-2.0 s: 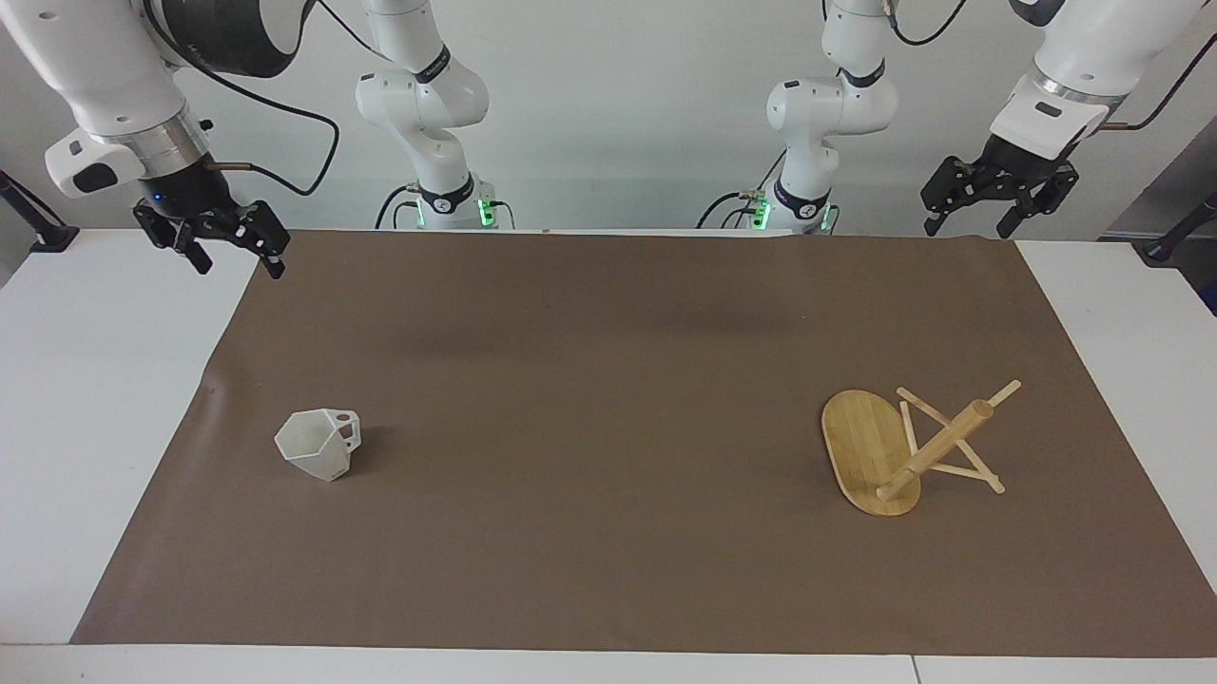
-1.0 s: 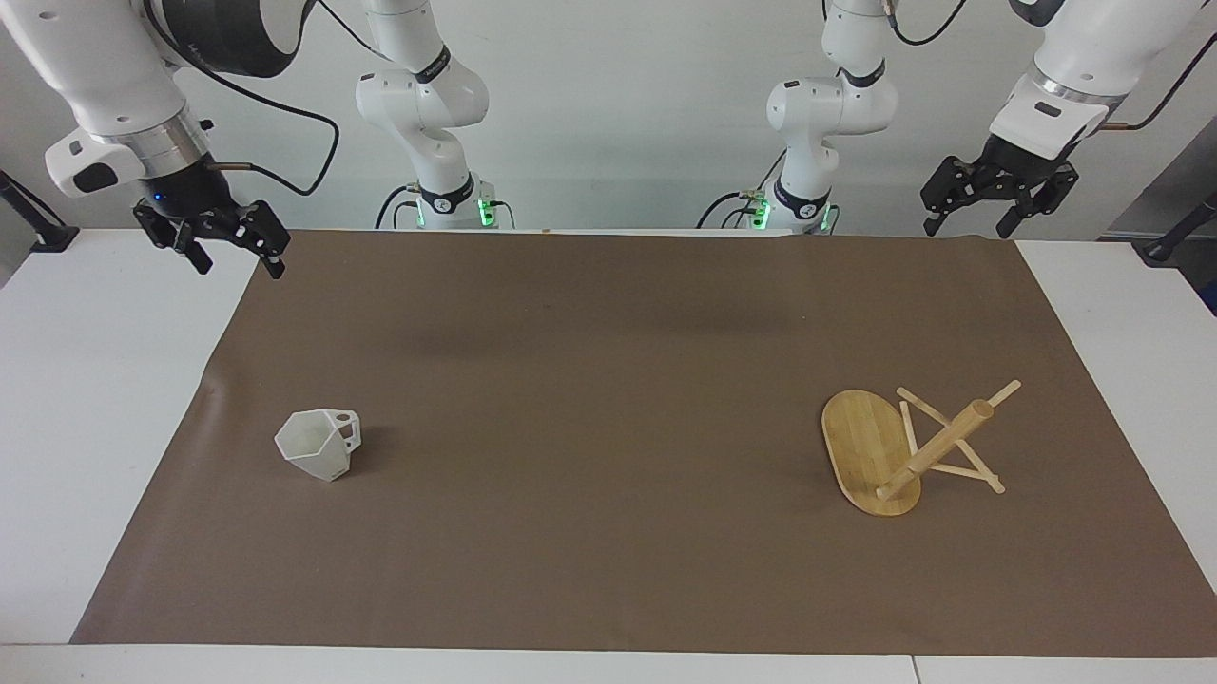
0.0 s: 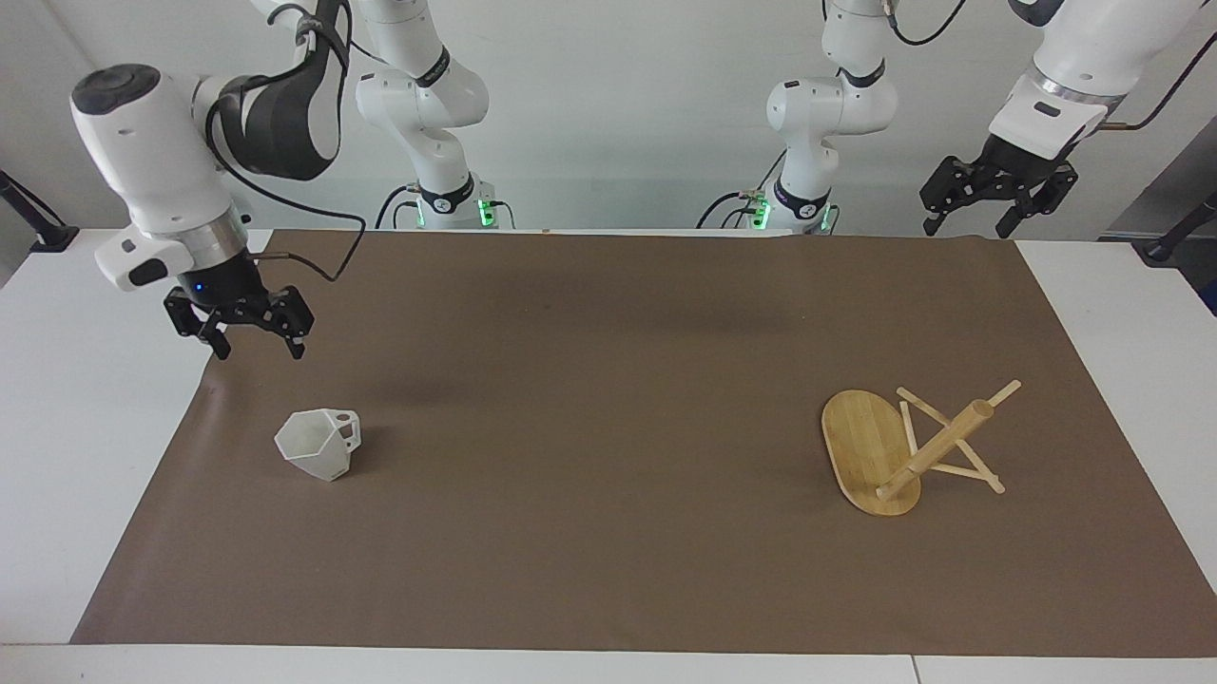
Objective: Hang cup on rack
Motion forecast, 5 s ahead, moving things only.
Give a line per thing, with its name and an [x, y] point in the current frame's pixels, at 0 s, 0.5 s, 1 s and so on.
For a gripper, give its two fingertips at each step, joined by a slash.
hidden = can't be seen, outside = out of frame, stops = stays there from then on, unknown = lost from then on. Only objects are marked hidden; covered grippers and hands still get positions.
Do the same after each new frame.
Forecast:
white hexagonal cup: [318, 443] [318, 443] [318, 443] [318, 443] [318, 444] [315, 449] [323, 454] [353, 441] [415, 415] [528, 363] [619, 311]
robot's left gripper: [933, 230]/[1001, 231] [933, 230]/[1001, 231] [933, 230]/[1001, 231] [933, 230]/[1001, 231] [933, 230]/[1001, 231] [933, 230]/[1001, 232] [934, 231]/[1002, 233] [934, 231]/[1003, 233] [933, 233]/[1002, 235] [925, 237]/[991, 237] [886, 257]/[933, 245]
robot's right gripper: [224, 416]/[291, 411] [235, 439]/[300, 432] [231, 453]/[296, 437] [243, 461]/[300, 446] [260, 462]/[291, 453] [275, 461]/[285, 458] [286, 459]/[289, 458] [319, 447]/[322, 447] [382, 421]/[384, 420] [499, 374]/[501, 372] [589, 327]/[591, 325]

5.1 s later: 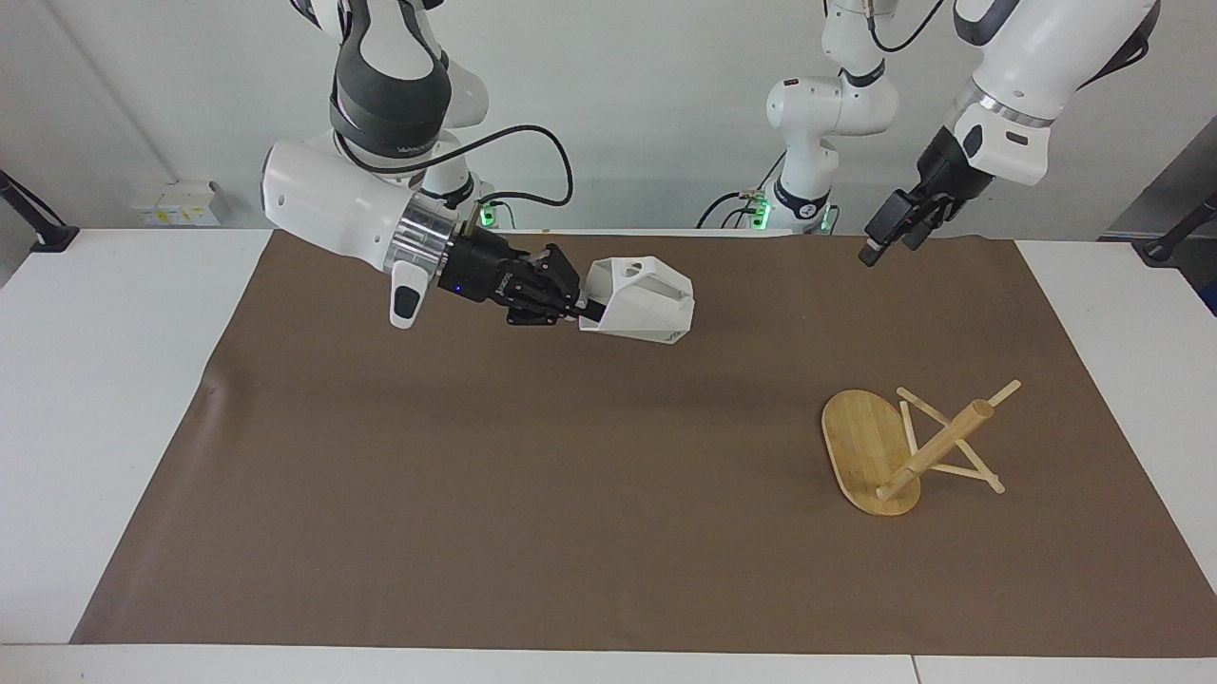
white hexagonal cup: [637, 300] [665, 293] [697, 286] [713, 281] stops
robot's left gripper: [873, 260]/[916, 246] [834, 276]/[846, 248] [817, 306]/[800, 267] [796, 332]/[766, 287] [768, 332]/[735, 283] [757, 329]/[723, 279] [747, 326]/[714, 276] [744, 325]/[718, 286] [744, 321]/[719, 282] stops
robot's right gripper: [600, 321]/[602, 319] [636, 312]/[638, 310] [671, 305]/[672, 303] stops

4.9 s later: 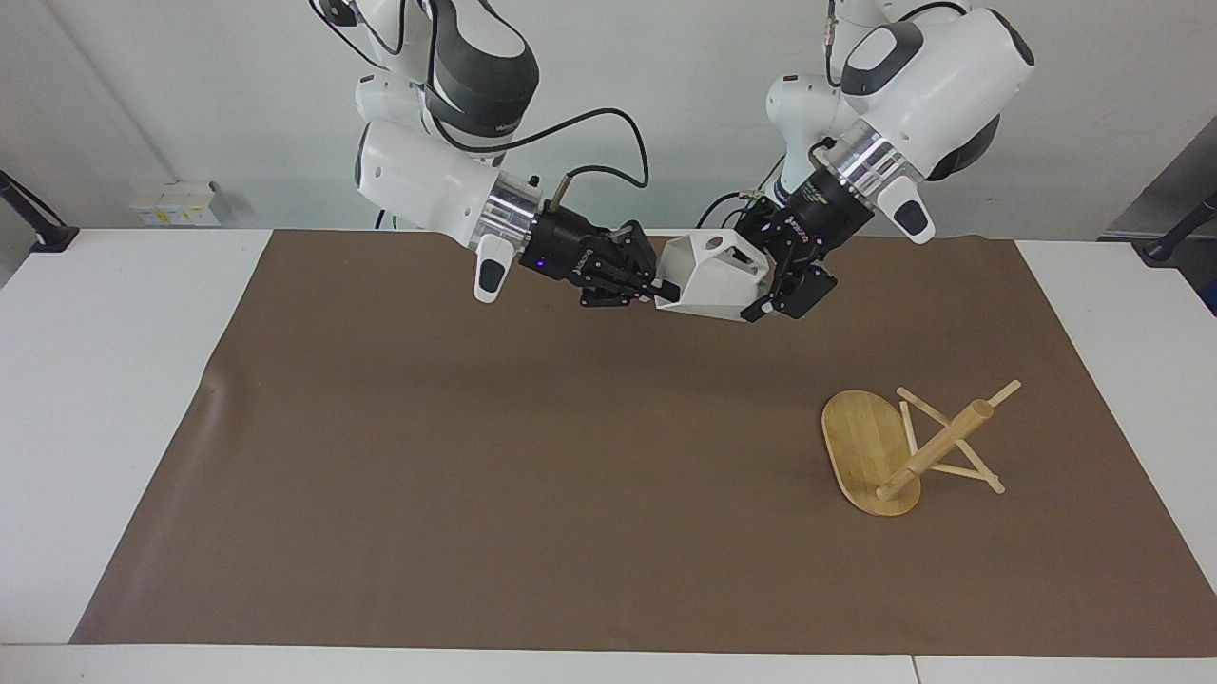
white hexagonal cup: [711, 276] [707, 264] [714, 266] [783, 292] [782, 287] [782, 287] [795, 295] [840, 333] [852, 358] [858, 367] [862, 371]
robot's left gripper: [742, 318]/[720, 280] [739, 310]/[719, 271] [791, 324]/[766, 284] [817, 329]/[794, 291] [812, 328]/[801, 295] [820, 330]/[805, 296] [851, 337]/[822, 299] [878, 346]/[834, 313] [871, 356]/[827, 332] [863, 363]/[819, 343] [870, 367]/[826, 350]
robot's right gripper: [675, 302]/[679, 297] [657, 314]/[686, 283] [635, 326]/[676, 285] [529, 382]/[588, 351] [404, 390]/[470, 374] [318, 354]/[386, 348] [266, 297]/[335, 298] [247, 269]/[313, 271] [237, 281]/[305, 284] [216, 288]/[284, 293] [223, 290]/[291, 295]

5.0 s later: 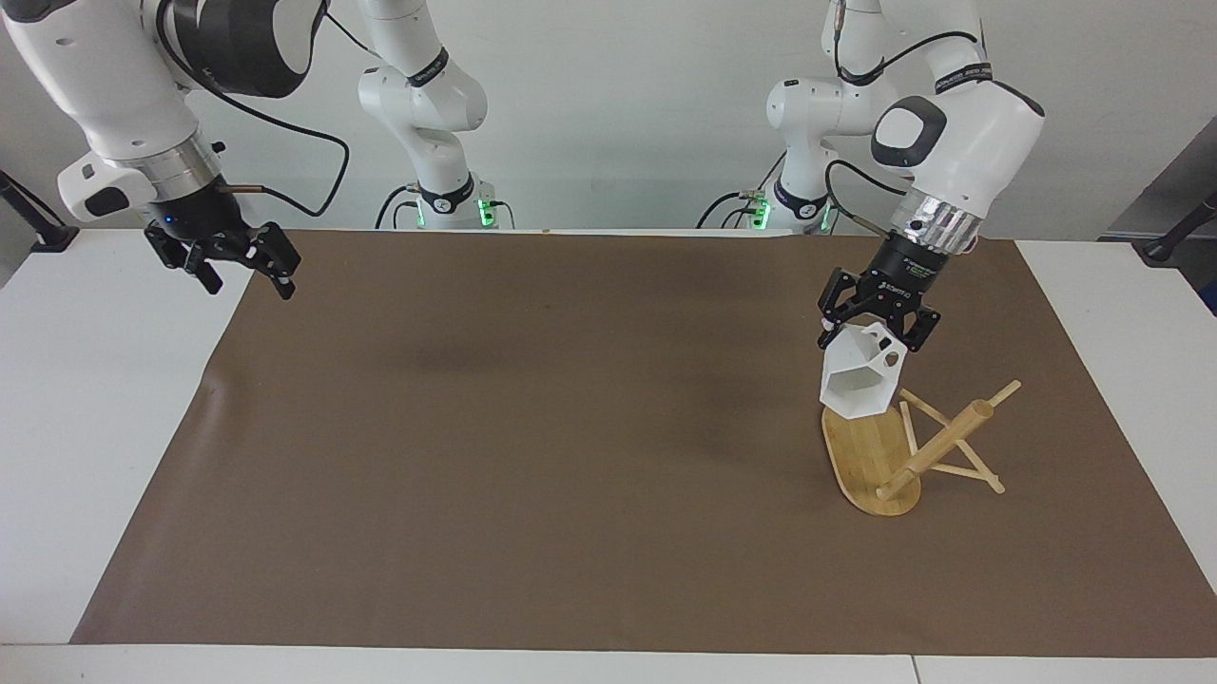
white hexagonal cup: [861, 371] [863, 371] [871, 374] [876, 378] [861, 378] [858, 382] [862, 393] [868, 399] [876, 404] [880, 410] [894, 417]
robot's left gripper: [870, 367]/[826, 350] [872, 367]/[828, 350] [879, 371]/[834, 355] [884, 374]/[840, 360] [871, 374]/[826, 359] [865, 378]/[821, 363] [868, 389]/[824, 375] [876, 396]/[831, 384] [883, 400]/[839, 389] [887, 407]/[843, 396] [899, 409]/[856, 400]

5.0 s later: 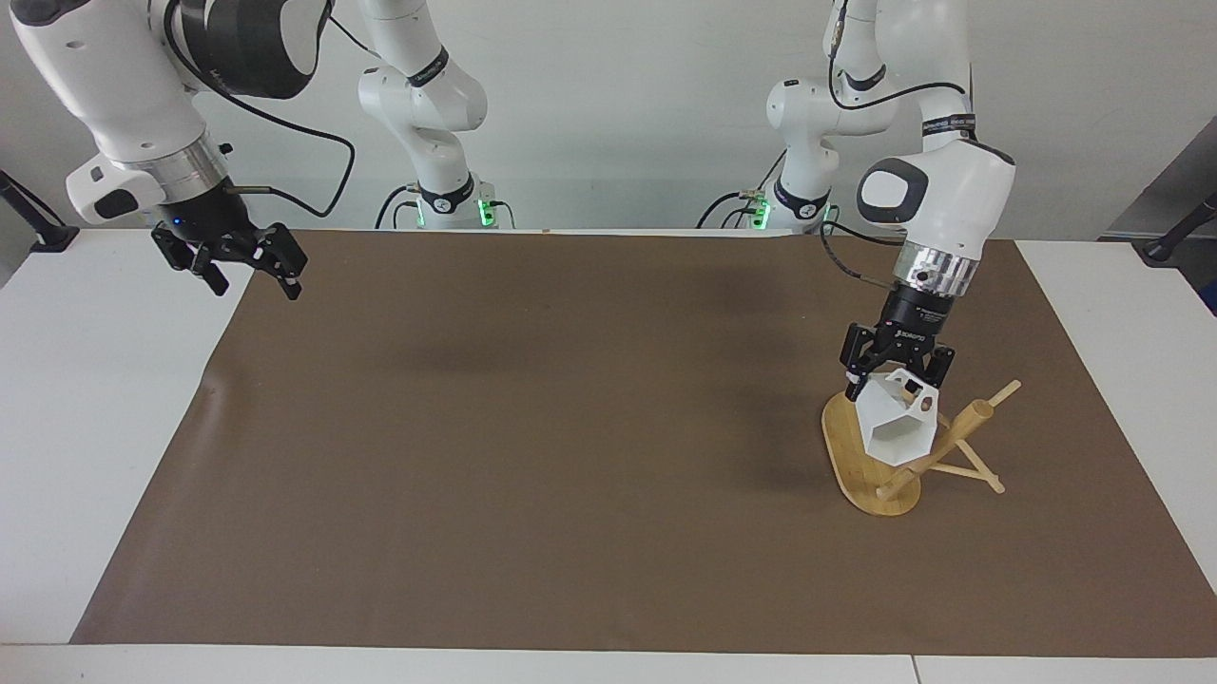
white hexagonal cup: [896, 418] [898, 418] [899, 420] [905, 438] stops
robot's left gripper: [899, 410]/[856, 400] [901, 410]/[857, 402] [901, 411]/[858, 402] [909, 410]/[859, 400] [916, 408]/[858, 396] [941, 396]/[880, 383] [939, 382]/[875, 364] [926, 372]/[860, 346] [926, 358]/[868, 321] [917, 340]/[879, 297] [919, 330]/[905, 290]

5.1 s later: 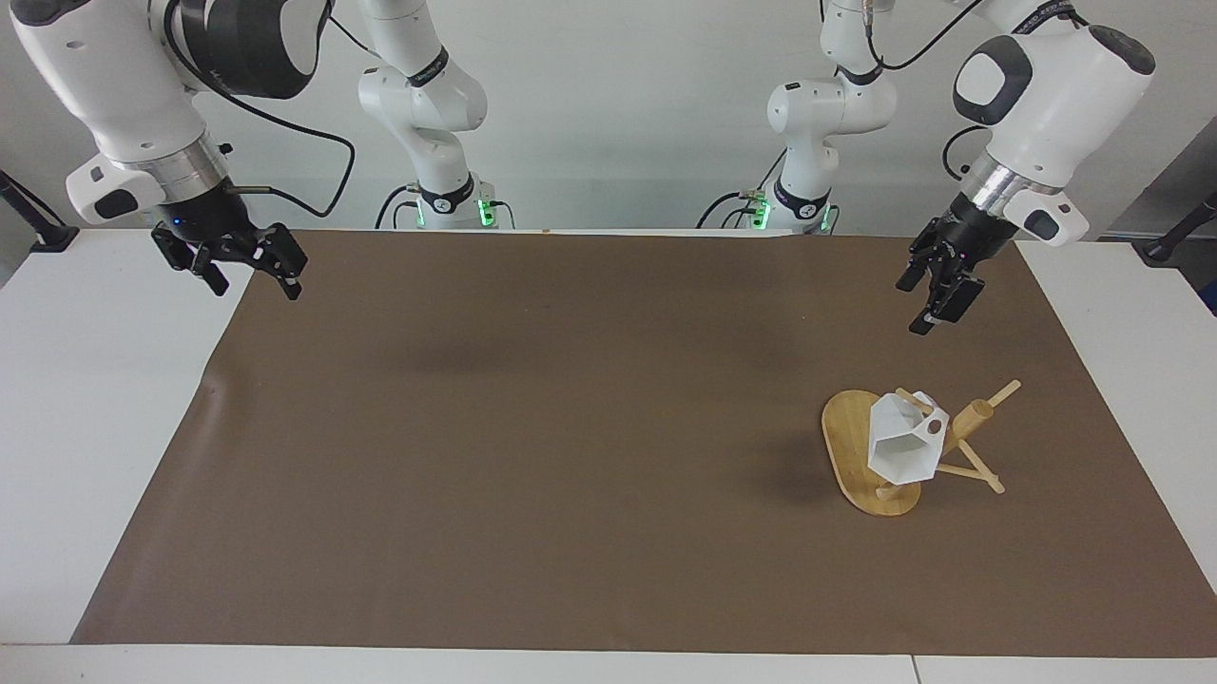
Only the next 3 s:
robot's left gripper: [919, 327]/[911, 288] [910, 298]/[934, 272] [906, 260]/[954, 245] [906, 235]/[967, 230] [908, 228]/[972, 227] [917, 229]/[983, 228] [916, 227]/[983, 227]

